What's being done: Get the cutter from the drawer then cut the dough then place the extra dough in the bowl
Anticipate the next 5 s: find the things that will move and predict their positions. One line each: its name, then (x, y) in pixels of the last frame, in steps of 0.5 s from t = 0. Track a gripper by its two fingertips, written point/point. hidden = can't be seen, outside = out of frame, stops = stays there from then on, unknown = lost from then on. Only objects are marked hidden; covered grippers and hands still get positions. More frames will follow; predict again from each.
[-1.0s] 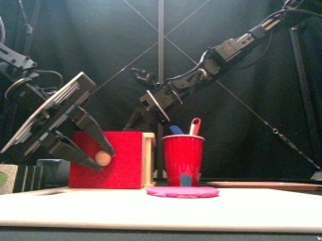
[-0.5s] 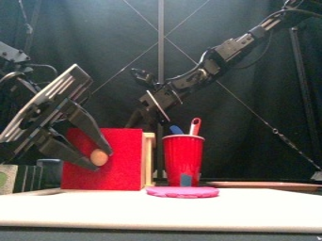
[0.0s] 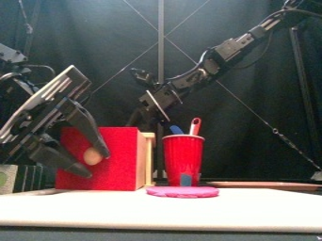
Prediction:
left gripper: (108, 156)/(91, 176) (109, 151)/(86, 178) (82, 117)/(64, 146) (73, 56)/(71, 89) (78, 31)/(88, 58) (72, 45)/(80, 65) (69, 50)/(78, 71) (69, 55)/(78, 74) (70, 61)/(77, 79) (70, 67)/(76, 85) (70, 70)/(77, 88)
right gripper: (124, 135)/(128, 137) (124, 135)/(128, 137) (124, 135)/(128, 137) (123, 134)/(127, 136) (120, 128)/(125, 131) (116, 116)/(121, 121) (107, 128)/(116, 133) (105, 139)/(115, 144) (104, 149)/(112, 153) (105, 148)/(108, 150) (107, 108)/(110, 110)

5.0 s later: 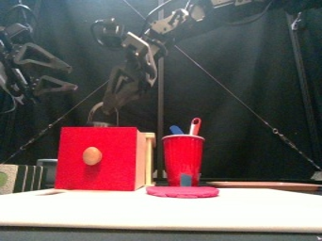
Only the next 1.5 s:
round metal dough cutter: (102, 126) (153, 110) (223, 140) (248, 159)
left gripper: (70, 70)/(77, 88) (73, 76)/(77, 93) (87, 83)/(86, 98) (99, 85)/(94, 98)
right gripper: (106, 110)/(109, 112) (154, 95)/(157, 96) (219, 123)/(222, 124) (243, 140)/(247, 141)

